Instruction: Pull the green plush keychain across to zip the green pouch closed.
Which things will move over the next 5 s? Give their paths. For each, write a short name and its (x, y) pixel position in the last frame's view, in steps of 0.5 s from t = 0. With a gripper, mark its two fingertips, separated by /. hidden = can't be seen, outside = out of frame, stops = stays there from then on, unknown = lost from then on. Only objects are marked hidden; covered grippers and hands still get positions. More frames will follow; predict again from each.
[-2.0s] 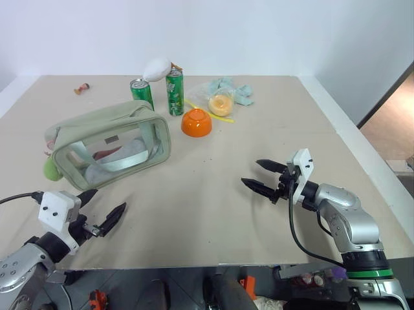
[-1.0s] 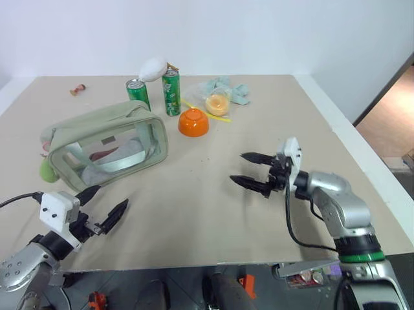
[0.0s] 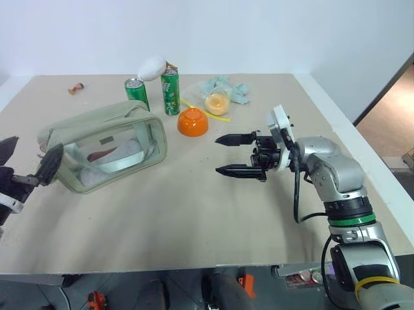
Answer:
green pouch with clear window: (107, 145) (107, 145) (108, 145) (152, 151) (197, 158) (199, 154) (201, 154) stops
green plush keychain: (52, 169) (52, 169) (54, 173) (95, 174) (136, 176) (138, 167) (139, 165) (140, 164) (142, 161) (143, 160) (143, 156)
left gripper: (18, 137)/(62, 144) (48, 149)/(83, 152) (63, 149)/(69, 150) (109, 152)/(114, 154) (154, 155)/(160, 158) (155, 148)/(160, 152) (156, 148)/(162, 152) (158, 147)/(164, 152) (139, 147)/(152, 157) (121, 155)/(142, 167) (136, 156)/(139, 158)
right gripper: (215, 141)/(215, 169) (221, 134)/(215, 162) (219, 132)/(214, 161) (236, 124)/(228, 152) (253, 116)/(241, 143) (252, 127)/(243, 148) (249, 134)/(243, 147) (247, 141)/(243, 147) stops

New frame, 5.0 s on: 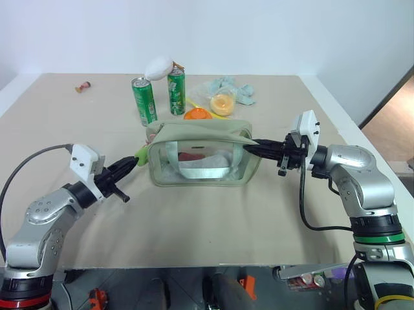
green plush keychain: (143, 156) (138, 108) (175, 112) (194, 118) (195, 117) (192, 116) (189, 116) (186, 116) (186, 115) (188, 118) (192, 120)
left gripper: (136, 156)/(139, 158) (125, 107)/(129, 110) (180, 111)/(184, 115) (204, 108)/(207, 112) (195, 104)/(202, 111) (174, 106)/(187, 118) (153, 108)/(171, 124) (148, 129)/(166, 145) (157, 136)/(161, 138) (157, 141)/(161, 143) (160, 144)/(164, 147)
right gripper: (248, 141)/(243, 147) (248, 141)/(244, 147) (249, 140)/(245, 145) (250, 140)/(245, 145) (250, 140)/(246, 146) (250, 141)/(245, 146) (250, 141)/(245, 147) (248, 141)/(243, 147) (247, 140)/(243, 145) (263, 130)/(252, 156) (207, 95)/(198, 131)

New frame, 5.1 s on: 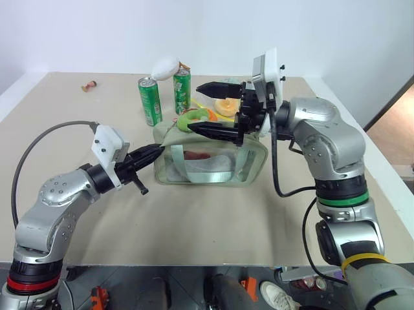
green plush keychain: (193, 120) (193, 121) (193, 121) (196, 118) (201, 105) (206, 99) (209, 100) (198, 127) (200, 126) (202, 126) (204, 124)
right gripper: (196, 88)/(187, 126) (185, 108)/(177, 139) (182, 123)/(180, 128) (186, 117)/(184, 121) (194, 99)/(191, 104) (202, 88)/(200, 93) (216, 76)/(213, 81) (227, 72)/(224, 81) (205, 96)/(198, 127) (191, 118)/(185, 151) (196, 123)/(193, 135)

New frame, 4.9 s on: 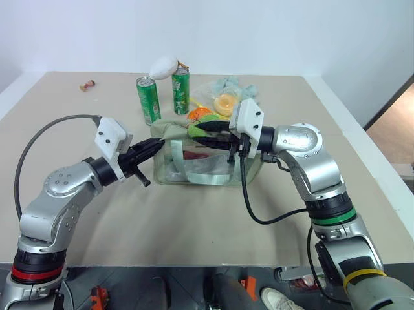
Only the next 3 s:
green plush keychain: (204, 127) (206, 113) (226, 100) (245, 88) (286, 102) (296, 141) (274, 161)
right gripper: (195, 125)/(192, 138) (200, 114)/(195, 123) (224, 96)/(218, 105) (247, 78)/(241, 87) (290, 92)/(283, 98) (298, 133)/(293, 139) (273, 156)/(270, 161)

